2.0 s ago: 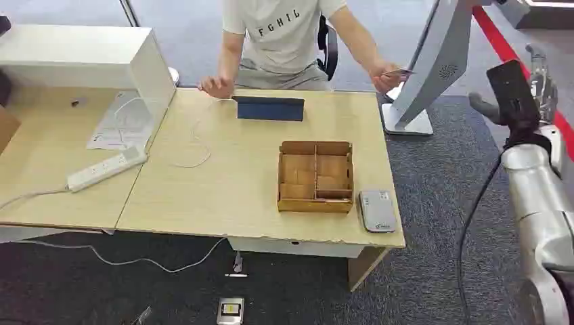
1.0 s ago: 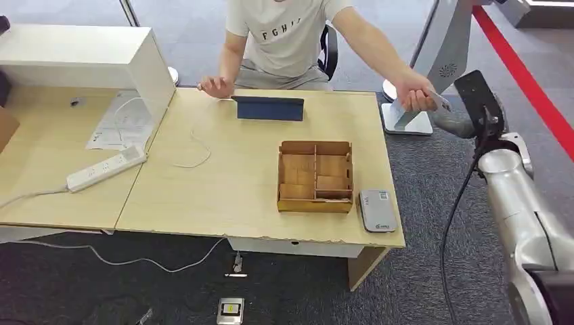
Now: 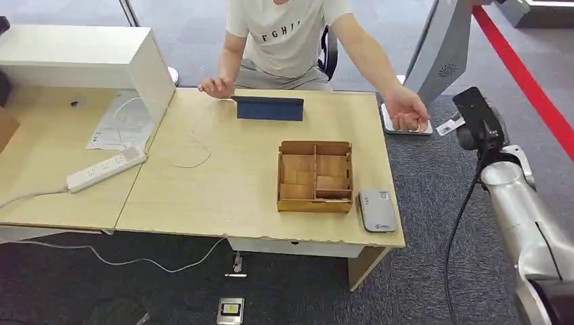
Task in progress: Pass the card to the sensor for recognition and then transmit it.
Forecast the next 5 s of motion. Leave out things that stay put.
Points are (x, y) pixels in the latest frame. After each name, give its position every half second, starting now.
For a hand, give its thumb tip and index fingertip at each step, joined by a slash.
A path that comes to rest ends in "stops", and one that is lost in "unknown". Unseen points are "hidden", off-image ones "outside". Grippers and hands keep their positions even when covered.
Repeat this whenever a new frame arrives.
small white card: (451, 125) (443, 132) (431, 150) (416, 169) (403, 176) (406, 191) (400, 192) (393, 194) (394, 203) (394, 213) (395, 220)
robot hand: (460, 127)/(465, 115) (452, 135)/(459, 120) (440, 152)/(445, 136) (425, 171)/(431, 154) (412, 179)/(417, 163) (414, 193)/(418, 175) (408, 194)/(411, 176) (401, 195)/(405, 177) (401, 204)/(404, 185) (402, 212)/(402, 194) (403, 219)/(405, 204)
human hand on the right: (428, 118)/(422, 128) (355, 124)/(354, 131) (342, 123)/(348, 128) stops

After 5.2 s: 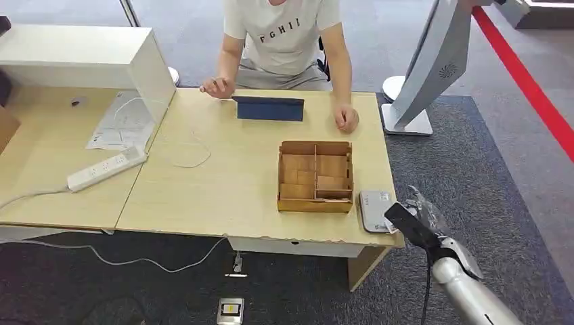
small white card: (396, 223) (376, 180) (355, 138) (335, 95) (335, 94) (331, 98) (327, 102) (329, 105) (331, 107) hidden hidden
robot hand: (404, 222)/(407, 208) (384, 181)/(387, 167) (364, 140)/(367, 126) (343, 99)/(346, 84) (350, 98)/(352, 82) (351, 99)/(353, 71) (351, 100)/(353, 61) (377, 118)/(387, 72) (408, 139)/(429, 88) (404, 168)/(415, 113) (387, 184)/(388, 130)
human hand on the left: (230, 92)/(222, 91) (229, 92)/(222, 91) (229, 92)/(221, 91) (229, 92)/(221, 91) (228, 92)/(220, 91) (227, 92)/(220, 91) (227, 92)/(220, 91) (217, 91)/(214, 93) (204, 89)/(206, 96) (205, 86)/(209, 94) (207, 84)/(211, 92)
human hand on the right: (341, 123)/(347, 128) (335, 112)/(341, 118) (330, 101)/(336, 107) (325, 90)/(330, 97) (327, 89)/(335, 96) (325, 94)/(331, 98) (322, 99)/(328, 100) (322, 103)/(331, 106) (322, 108)/(335, 113) (325, 112)/(337, 120) (326, 113)/(337, 123)

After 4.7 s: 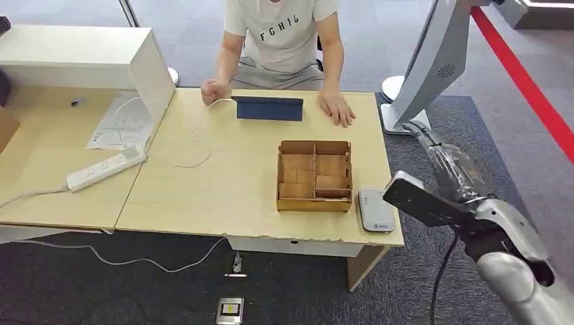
robot hand: (398, 180)/(404, 125) (379, 187)/(377, 133) (360, 194)/(351, 141) (346, 199)/(340, 147) (341, 199)/(337, 152) (340, 201)/(336, 157) (339, 202)/(336, 161) (339, 203)/(336, 165) (339, 205)/(335, 166) (337, 209)/(333, 170) (336, 211)/(333, 174)
human hand on the left: (207, 84)/(211, 92) (207, 84)/(211, 92) (207, 84)/(212, 92) (207, 84)/(212, 92) (207, 84)/(212, 92) (207, 84)/(213, 92) (208, 84)/(213, 92) (209, 84)/(213, 92) (211, 83)/(215, 91) (212, 83)/(216, 90) (232, 90)/(247, 83)

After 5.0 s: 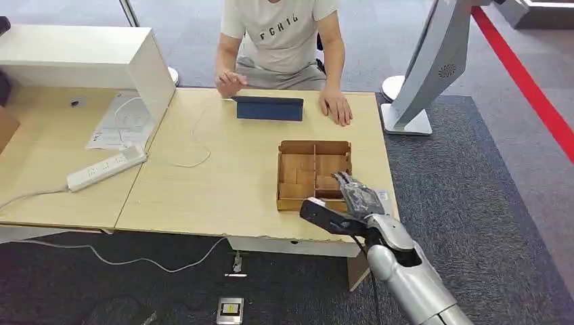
wooden organizer box: (316, 177) (316, 177) (315, 180) (317, 186) (320, 193) stops
robot hand: (336, 211)/(333, 174) (337, 215)/(334, 180) (332, 209)/(335, 199) (339, 205)/(340, 197) (346, 200)/(344, 194) (354, 183)/(349, 180) (355, 96)/(346, 96) (341, 48)/(335, 44) (337, 69)/(334, 62) (352, 88)/(343, 69) (408, 127)/(400, 95)
human hand on the left: (232, 90)/(247, 83) (239, 92)/(254, 92) (239, 88)/(250, 89) (237, 88)/(246, 86) (235, 87)/(241, 84) (238, 90)/(248, 89) (236, 90)/(243, 88) (233, 89)/(232, 85) (231, 90)/(227, 87) (232, 90)/(230, 86) (235, 90)/(241, 88)
human hand on the right: (326, 113)/(338, 123) (326, 113)/(338, 123) (326, 113)/(338, 123) (325, 113)/(337, 123) (325, 113)/(336, 122) (325, 113)/(335, 122) (325, 112)/(335, 120) (326, 74)/(334, 80) (328, 69)/(334, 73) (328, 79)/(336, 80) (330, 83)/(337, 84)

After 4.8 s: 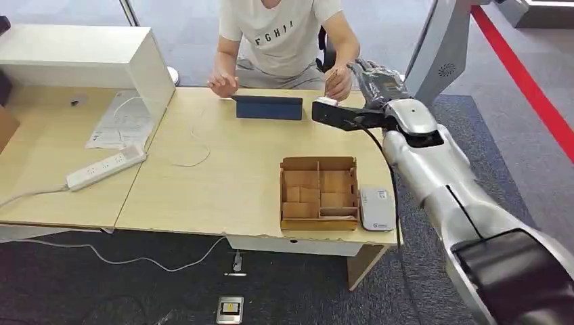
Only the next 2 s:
robot hand: (363, 96)/(348, 64) (476, 174)/(478, 143) (544, 220)/(556, 190) outside outside
human hand on the left: (233, 90)/(236, 85) (239, 91)/(249, 91) (241, 92)/(254, 94) (239, 92)/(249, 92) (240, 87)/(249, 84)
human hand on the right: (328, 76)/(336, 74) (333, 94)/(339, 99) (336, 104)/(340, 115) stops

